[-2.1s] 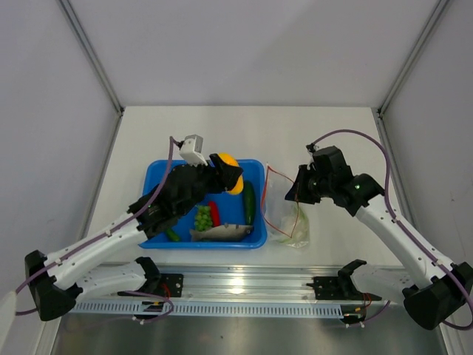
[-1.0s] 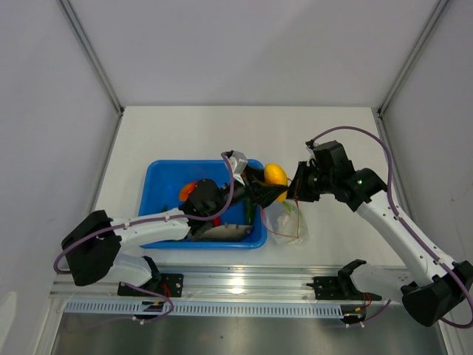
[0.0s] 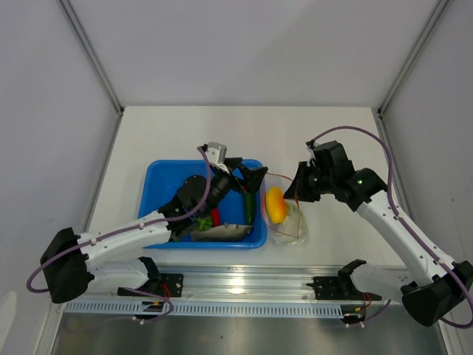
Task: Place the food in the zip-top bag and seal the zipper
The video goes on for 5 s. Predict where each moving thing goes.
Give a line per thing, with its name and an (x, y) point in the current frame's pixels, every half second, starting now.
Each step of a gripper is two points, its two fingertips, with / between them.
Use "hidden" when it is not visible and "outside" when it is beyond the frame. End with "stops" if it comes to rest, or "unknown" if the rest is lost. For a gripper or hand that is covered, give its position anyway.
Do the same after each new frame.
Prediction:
yellow mango: (276, 205) (279, 201) (280, 200) (280, 200) (281, 200) (283, 200) (293, 208) (300, 209) (300, 207) stops
green cucumber: (249, 203) (249, 203) (249, 203) (249, 203) (252, 201) (251, 197) (253, 184) (259, 178) (273, 182) (284, 187) (284, 194)
clear zip-top bag with orange zipper: (285, 209) (289, 205) (292, 203) (292, 203) (291, 203) (293, 205) (300, 213) (300, 215) (298, 214) stops
pale green and white cabbage: (292, 221) (292, 214) (293, 212) (293, 212) (293, 212) (295, 213) (303, 224) (309, 231) stops
robot's left gripper: (243, 158)/(265, 166) (204, 170)/(228, 167) (224, 185)/(246, 181) (239, 204)/(257, 198) (248, 209)/(257, 206) (246, 205)/(254, 202) (249, 197)/(257, 195) (257, 188)/(262, 186) (275, 192)/(281, 190) (282, 197)/(290, 197) (283, 203)/(291, 203)
robot's right gripper: (285, 196)/(285, 196) (297, 185)/(297, 185) (296, 189)/(296, 189) (295, 191)/(295, 191) (294, 190)/(294, 190) (301, 190)/(301, 190) (316, 195)/(316, 195) (308, 196)/(308, 196) (303, 193)/(303, 193) (300, 192)/(300, 192) (300, 191)/(300, 191)

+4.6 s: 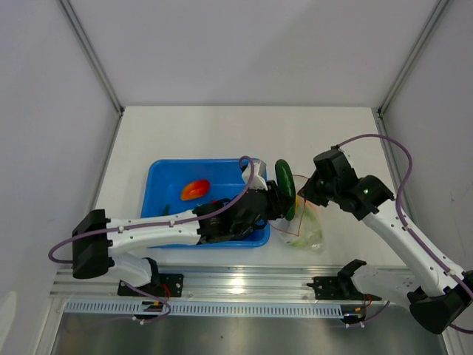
green cucumber: (286, 189) (284, 196) (286, 203) (286, 208) stops
robot's left gripper: (284, 200)/(292, 200) (282, 206)/(290, 206) (282, 214)/(291, 214) (282, 220)/(291, 220) (281, 217)/(299, 213) (267, 215)/(292, 211) (223, 185)/(247, 180) (186, 198)/(209, 185) (191, 210)/(212, 195) (199, 216)/(214, 203) (209, 209)/(212, 207)

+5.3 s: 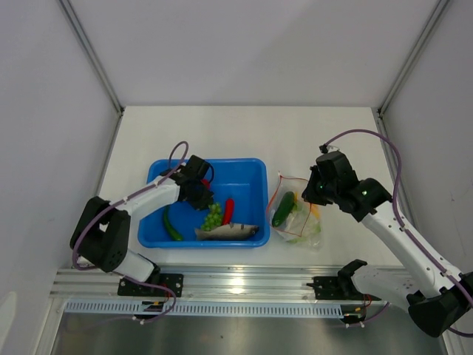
yellow mango: (307, 205) (307, 205) (306, 205) (305, 205) (302, 203) (294, 199) (291, 197) (290, 196) (289, 196) (290, 195) (299, 192)
bunch of green grapes: (213, 217) (216, 197) (234, 193) (254, 190) (278, 192) (282, 197) (287, 195) (288, 199) (284, 207) (285, 207) (292, 202)
robot's left gripper: (210, 206)/(211, 205) (208, 188)/(208, 187) (223, 171)/(223, 171) (258, 169)/(258, 169) (282, 169)/(282, 169) (289, 178)/(289, 178) (293, 176)/(293, 176) (291, 181)/(291, 181) (288, 190)/(288, 190) (283, 191)/(283, 191) (280, 197)/(296, 191)
robot's right gripper: (304, 194)/(304, 194) (304, 194)/(304, 194) (303, 190)/(303, 190) (299, 192)/(299, 192) (298, 191)/(298, 191) (295, 187)/(295, 187) (294, 188)/(294, 188) (292, 188)/(292, 188) (294, 186)/(294, 186) (296, 185)/(296, 185) (301, 183)/(301, 183)

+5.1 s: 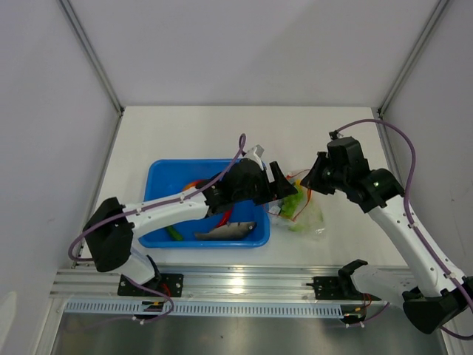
green cucumber: (285, 203) (285, 209) (285, 214) stops
bunch of green grapes: (293, 201) (293, 205) (293, 208) stops
red-orange mango: (195, 189) hidden hidden (195, 189) (195, 189) (195, 189) (196, 191) (195, 193) (210, 187) (232, 184) (270, 204)
robot's left gripper: (278, 197)/(296, 191) (258, 187)/(276, 186) (230, 184)/(249, 180) (188, 188)/(205, 170) (189, 201)/(195, 177) (193, 204)/(194, 181) (193, 204)/(195, 184) (193, 201)/(194, 187) (202, 190)/(206, 176) (230, 185)/(239, 180) (279, 205)/(283, 209)

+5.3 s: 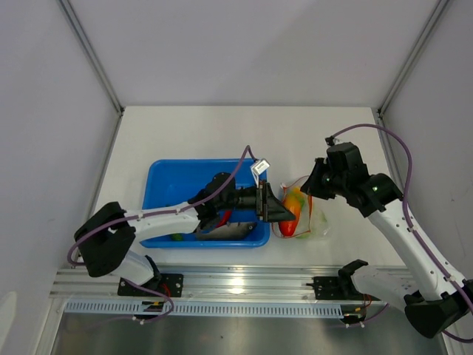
yellow mango: (299, 196) (299, 196) (299, 197) (300, 196) (300, 198) (303, 202) (309, 206) (314, 209) (306, 203) (308, 204) (318, 203)
green cucumber: (286, 214) hidden hidden (287, 208) (287, 210) (292, 212) (298, 214) (305, 217) (299, 215) (299, 216) (308, 216)
bunch of green grapes: (293, 211) (293, 209) (293, 207) (293, 204) (293, 207) (298, 207) (306, 208) (309, 215) (306, 210) (309, 210) (316, 211)
red-orange mango: (290, 215) (289, 213) (287, 211) (285, 211) (285, 219) (298, 217) (316, 212) (322, 214) (313, 214) (307, 220) (318, 226)
clear zip-top bag with orange zipper: (299, 209) (298, 210) (297, 210) (297, 210) (297, 211) (302, 210) (309, 207) (314, 211) (312, 207) (311, 211) (320, 215)
pale green and white cabbage: (313, 223) (310, 224) (307, 225) (305, 227) (307, 228) (307, 228) (307, 227) (314, 233) (309, 227) (317, 223) (332, 229)
robot's left gripper: (291, 212)/(295, 216) (292, 202)/(299, 205) (289, 201)/(299, 205) (274, 196)/(294, 206) (261, 200)/(274, 206) (267, 215)/(272, 217) (298, 205)/(298, 205) (301, 213)/(301, 213) (302, 204)/(302, 204) (298, 207)/(298, 207) (261, 185)/(278, 195)
robot's right gripper: (302, 188)/(302, 188) (302, 189)/(302, 189) (297, 189)/(297, 189) (302, 189)/(302, 189) (304, 191)/(304, 191) (304, 192)/(304, 192) (322, 191)/(322, 191) (330, 198)/(330, 198) (334, 191)/(334, 191) (333, 193)/(333, 193) (331, 196)/(331, 196)

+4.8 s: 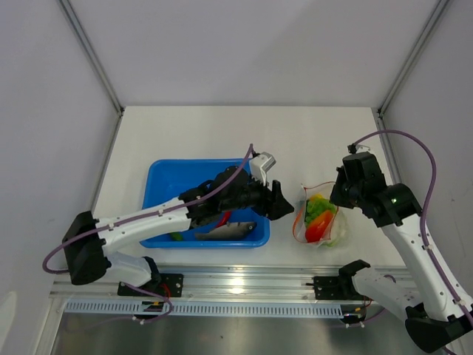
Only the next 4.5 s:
yellow mango: (318, 203) (319, 203) (318, 204) (318, 204) (317, 204) (315, 205) (314, 205) (307, 207) (307, 210) (307, 212)
green cucumber: (309, 216) (307, 216) (306, 216) (305, 216) (304, 216) (303, 217) (301, 217) (294, 219) (292, 221) (293, 224)
bunch of green grapes: (317, 211) (315, 212) (314, 212) (313, 212) (312, 212) (310, 212) (308, 212) (301, 215) (299, 218) (300, 220)
red-orange mango: (319, 226) (316, 226) (315, 226) (313, 226) (312, 226) (311, 227) (308, 227) (299, 229) stops
red chili pepper: (228, 209) (228, 209) (227, 209) (227, 209) (226, 206) (238, 179) (265, 192) (293, 199) (299, 210) (299, 219)
clear zip-top bag with orange zipper: (320, 215) (319, 216) (317, 216) (316, 216) (315, 216) (314, 217) (312, 217) (304, 219) stops
pale green and white cabbage: (332, 229) (333, 229) (332, 229) (332, 229) (331, 229) (330, 230) (328, 230) (318, 233) stops
robot's left gripper: (279, 199)/(293, 208) (224, 170)/(242, 172) (220, 197)/(238, 197) (225, 203)/(233, 202) (224, 202)/(229, 201) (240, 171)/(244, 171) (267, 182)/(266, 181) (298, 192)/(298, 191) (304, 205)/(304, 205) (303, 216)/(304, 217)
robot's right gripper: (333, 195)/(333, 195) (328, 196)/(328, 196) (327, 197)/(327, 197) (326, 197)/(326, 197) (326, 197)/(326, 197) (324, 197)/(324, 197) (321, 198)/(321, 198) (313, 199)/(313, 199) stops

